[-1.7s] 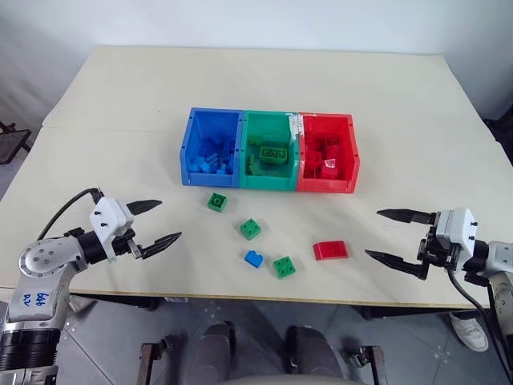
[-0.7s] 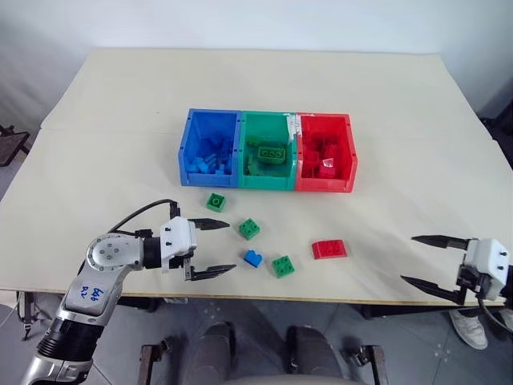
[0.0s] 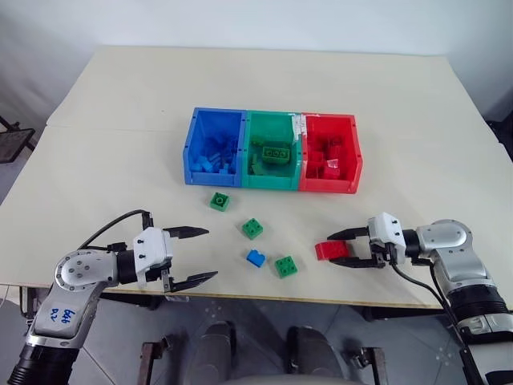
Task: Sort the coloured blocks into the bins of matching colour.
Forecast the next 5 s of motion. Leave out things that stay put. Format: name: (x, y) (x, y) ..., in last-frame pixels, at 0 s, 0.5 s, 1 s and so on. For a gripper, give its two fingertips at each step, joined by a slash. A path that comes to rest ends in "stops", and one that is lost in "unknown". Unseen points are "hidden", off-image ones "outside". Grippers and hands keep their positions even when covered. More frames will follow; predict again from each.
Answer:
red block: (332, 249) (324, 191) (316, 133) (315, 133) (315, 134) (316, 134) (313, 133) hidden hidden (313, 134) (313, 134)
green square block: (286, 267) (284, 267) (281, 267) (282, 267) (282, 266) (283, 266) (280, 257) (269, 149) (261, 149) (256, 168) (256, 168)
left gripper: (209, 232)/(218, 272) (204, 227)/(216, 265) (198, 221)/(213, 258) (214, 219)/(224, 257) (209, 229)/(218, 268) (193, 241)/(206, 278) (196, 238)/(210, 277) (191, 231)/(209, 266) (187, 226)/(205, 261) (172, 227)/(187, 264) (214, 241)/(215, 281)
right gripper: (327, 237)/(329, 260) (331, 177)/(319, 202) (335, 116)/(310, 144) (389, 188)/(373, 221) (347, 227)/(347, 267) (283, 245)/(295, 285) (277, 247)/(283, 269) (275, 145)/(265, 161) (298, 150)/(288, 180) (339, 199)/(335, 241) (360, 233)/(361, 277)

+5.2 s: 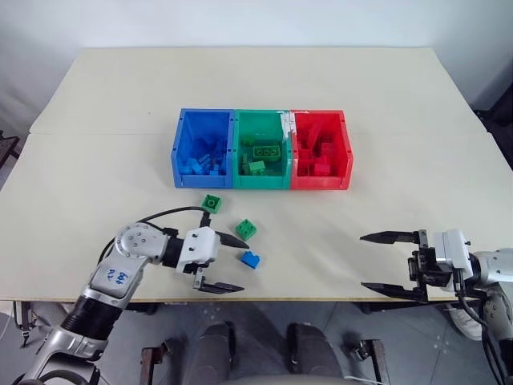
small blue block: (250, 260) (241, 218) (231, 177) (216, 139) (204, 144) (203, 145) (201, 145) (200, 145) hidden hidden hidden
green square block: (245, 229) (248, 229) (251, 229) (251, 229) (247, 229) (248, 229) (247, 229) (246, 229) (249, 186) (252, 133) (251, 150)
left gripper: (249, 247)/(244, 289) (238, 209)/(240, 239) (226, 171)/(236, 189) (200, 141)/(214, 157) (168, 166)/(186, 192) (136, 211)/(155, 243) (215, 207)/(232, 240) (243, 209)/(258, 234) (247, 171)/(262, 191) (250, 122)/(265, 139) (220, 146)/(242, 171)
right gripper: (359, 238)/(361, 283) (348, 230)/(347, 275) (337, 222)/(333, 266) (336, 203)/(326, 247) (346, 192)/(333, 233) (354, 195)/(343, 235) (356, 197)/(346, 237) (368, 201)/(354, 241) (375, 193)/(356, 231) (381, 182)/(355, 217) (367, 182)/(347, 219)

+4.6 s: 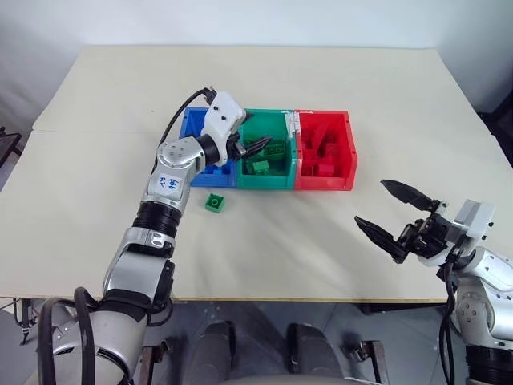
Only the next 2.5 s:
green square block: (214, 203) (212, 203) (211, 204) (211, 204) (212, 204) (233, 160)
left gripper: (252, 114)/(273, 137) (212, 154)/(235, 180) (172, 194)/(197, 222) (186, 203)/(211, 224) (201, 201)/(224, 209) (223, 155)/(243, 168)
right gripper: (380, 181)/(354, 216) (363, 183)/(345, 220) (347, 184)/(335, 224) (341, 182)/(331, 223) (345, 180)/(330, 221) (353, 180)/(336, 219)

